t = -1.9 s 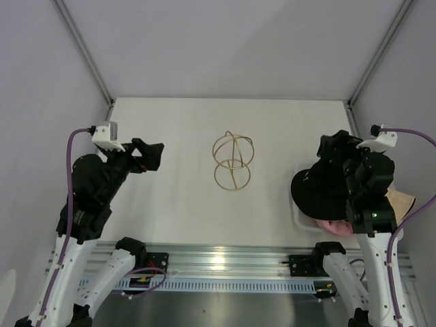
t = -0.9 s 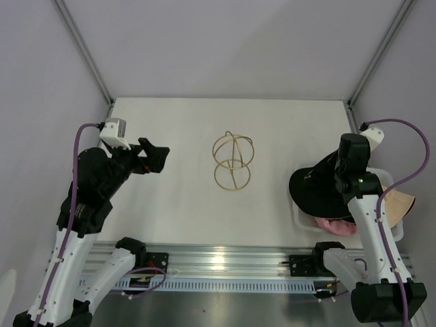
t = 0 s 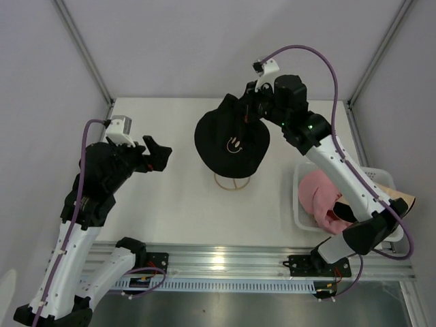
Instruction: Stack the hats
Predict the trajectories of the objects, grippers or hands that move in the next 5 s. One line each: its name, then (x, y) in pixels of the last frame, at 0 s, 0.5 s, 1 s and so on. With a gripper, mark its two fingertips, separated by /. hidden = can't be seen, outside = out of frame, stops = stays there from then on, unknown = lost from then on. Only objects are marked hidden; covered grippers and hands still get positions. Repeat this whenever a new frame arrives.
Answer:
black smiley bucket hat: (232, 138) (236, 157) (228, 164) (228, 163) (230, 163) (234, 163) stops
pink bucket hat: (331, 202) (331, 202) (331, 202) (331, 202) (331, 202) (331, 202) (331, 202) (331, 202) (331, 202) (327, 196) (280, 153)
beige bucket hat: (376, 201) (376, 201) (376, 201) (376, 201) (376, 201) (376, 201) (376, 201) (376, 201) (376, 201) (375, 202) (360, 204)
robot's left gripper: (146, 147)/(170, 148) (151, 146)/(174, 145) (175, 150)/(192, 144) (198, 154)/(210, 147) (197, 164)/(209, 155) (206, 162)/(206, 162) (206, 169)/(207, 169) (181, 156)/(195, 148) (164, 160)/(181, 153) (165, 164)/(182, 156) (168, 163)/(186, 156)
robot's right gripper: (234, 104)/(234, 104) (231, 127)/(231, 127) (231, 128)/(253, 121) (277, 132)/(295, 139) (265, 136)/(281, 142) (268, 135)/(286, 143) (317, 134)/(340, 148) (330, 155)/(353, 171) (314, 188)/(332, 205) (318, 198)/(318, 198) (291, 131)/(291, 131)

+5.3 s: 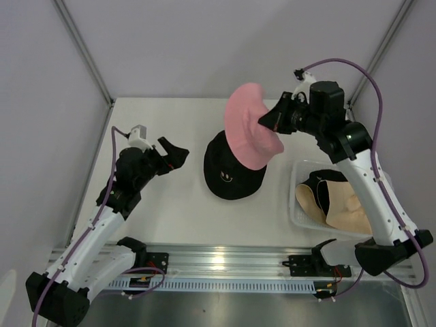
black smiley bucket hat: (236, 165) (235, 165) (233, 164) (231, 165) (230, 164) (228, 163) (227, 161) (225, 160) (225, 160) (226, 163) (228, 166)
pink bucket hat: (251, 127) (244, 139) (237, 153) (237, 157) (234, 157) (230, 157) (227, 156) (226, 155) (227, 156) (228, 159) (230, 163)
robot's left gripper: (169, 157)/(187, 150) (173, 151)/(190, 146) (191, 144)/(204, 143) (201, 150)/(209, 143) (206, 147)/(206, 147) (199, 158)/(199, 158) (199, 166)/(199, 166) (189, 153)/(193, 150) (194, 138)/(204, 133) (199, 141)/(208, 135) (199, 153)/(206, 146)
robot's right gripper: (260, 120)/(260, 120) (238, 130)/(238, 130) (216, 136)/(229, 134) (253, 115)/(276, 116) (276, 144)/(295, 154) (270, 146)/(286, 156) (257, 144)/(269, 151) (243, 128)/(256, 131) (237, 128)/(244, 131) (235, 135)/(240, 137) (234, 144)/(241, 146)

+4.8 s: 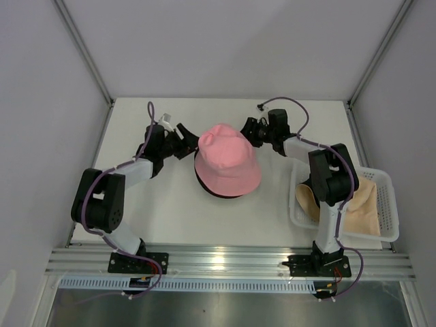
beige bucket hat: (350, 206) (350, 206) (350, 206) (350, 206) (341, 171) (332, 135) (238, 113) (219, 100) (214, 136) (218, 136) (221, 134)
robot's left gripper: (196, 148)/(205, 141) (200, 157)/(207, 148) (179, 157)/(192, 147) (164, 157)/(181, 149) (166, 161)/(183, 153) (172, 150)/(190, 147) (180, 135)/(192, 132) (174, 135)/(186, 126) (179, 141)/(183, 131) (192, 154)/(194, 141) (201, 141)/(201, 141)
robot's right gripper: (233, 141)/(239, 142) (233, 146)/(244, 149) (271, 113)/(291, 119) (348, 149)/(370, 169) (348, 181)/(356, 191) (341, 130)/(341, 130) (239, 107)/(239, 107) (226, 91)/(226, 91) (218, 132)/(218, 132) (223, 133)/(223, 133) (224, 133)/(224, 133)

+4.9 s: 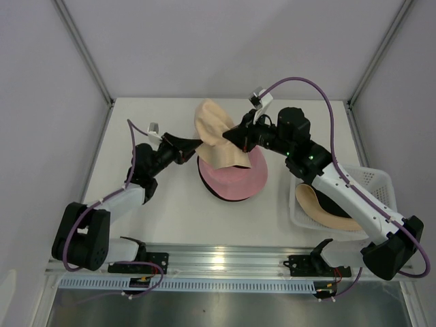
black smiley bucket hat: (231, 166) (230, 167) (230, 167) (230, 167) (229, 166) (223, 165) (222, 164) stops
pink bucket hat: (233, 163) (232, 163) (232, 163) (232, 163) (230, 163) (225, 162) (224, 161) (223, 161) (223, 161) (223, 159) (223, 158)
beige bucket hat: (219, 136) (227, 123) (254, 130) (248, 140) (236, 155) (226, 157) (224, 156) (222, 153) (220, 130) (220, 146) (220, 158)
robot's left gripper: (201, 143)/(202, 141) (201, 110)/(201, 110) (233, 110)/(233, 110) (229, 123)/(229, 123) (210, 149)/(210, 149) (195, 153)/(195, 153) (193, 154)/(193, 154) (194, 153)/(194, 153) (189, 135)/(189, 135) (185, 153)/(185, 153) (185, 169)/(185, 169)
robot's right gripper: (223, 134)/(223, 134) (241, 119)/(241, 119) (267, 127)/(268, 127) (252, 140)/(255, 138) (255, 136)/(274, 126) (267, 132)/(283, 136) (259, 147)/(268, 160) (256, 153)/(257, 160) (263, 127)/(263, 127) (268, 139)/(268, 139) (263, 158)/(263, 158)

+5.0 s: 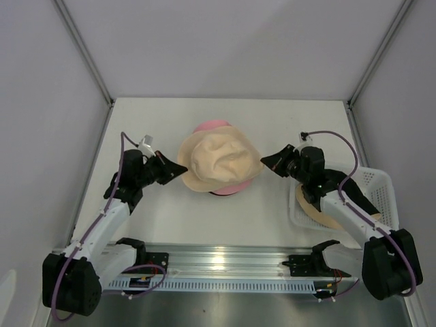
black smiley bucket hat: (222, 161) (221, 155) (213, 151) (211, 148) stops
pink bucket hat: (223, 157) (221, 151) (216, 148) stops
beige bucket hat: (220, 159) (219, 152) (219, 148) (216, 148) (217, 146) (216, 149) (218, 149) (224, 147) stops
robot's left gripper: (185, 168)/(185, 168) (188, 165)/(189, 163) (175, 127)/(184, 124) (184, 130)/(193, 126) (193, 128)/(193, 128) (182, 155)/(182, 155) (177, 159)/(179, 158) (168, 145)/(178, 138) (184, 135)/(193, 131) (193, 133)/(202, 129) (195, 131)/(195, 131)
robot's right gripper: (263, 159)/(263, 159) (257, 152)/(257, 152) (253, 127)/(253, 127) (245, 125)/(245, 125) (241, 122)/(241, 122) (240, 127)/(240, 127) (237, 133)/(255, 137) (258, 105)/(279, 110) (228, 120)/(245, 122) (225, 114)/(242, 115) (228, 113)/(248, 114)

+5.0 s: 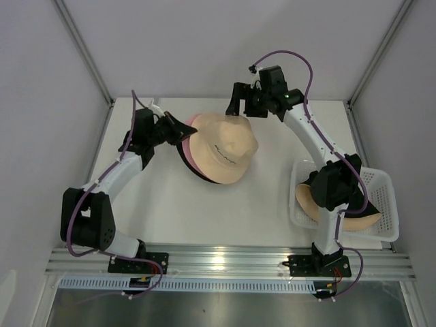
black smiley bucket hat: (208, 149) (217, 150) (223, 151) (217, 151) stops
pink bucket hat: (215, 146) (221, 148) (225, 149) (219, 149) stops
black hat with script and beige lining: (336, 200) (336, 200) (336, 200) (336, 200) (336, 200) (336, 200) (336, 199) (333, 191) (301, 112) (224, 91) (209, 100)
robot's left gripper: (196, 130)/(196, 130) (194, 142)/(194, 142) (194, 146)/(194, 146) (183, 143)/(191, 136) (153, 124)/(168, 117) (153, 131)/(170, 126) (155, 132)/(172, 128) (156, 134)/(173, 130) (175, 123)/(187, 119) (183, 110)/(190, 99) (167, 120)/(173, 106)
robot's right gripper: (227, 113)/(247, 115) (238, 112)/(257, 115) (254, 112)/(274, 117) (299, 112)/(322, 121) (331, 162)/(351, 178) (336, 164)/(350, 176) (332, 174)/(342, 182) (335, 171)/(335, 171) (319, 91)/(319, 91) (224, 71)/(224, 71) (212, 73)/(212, 73)

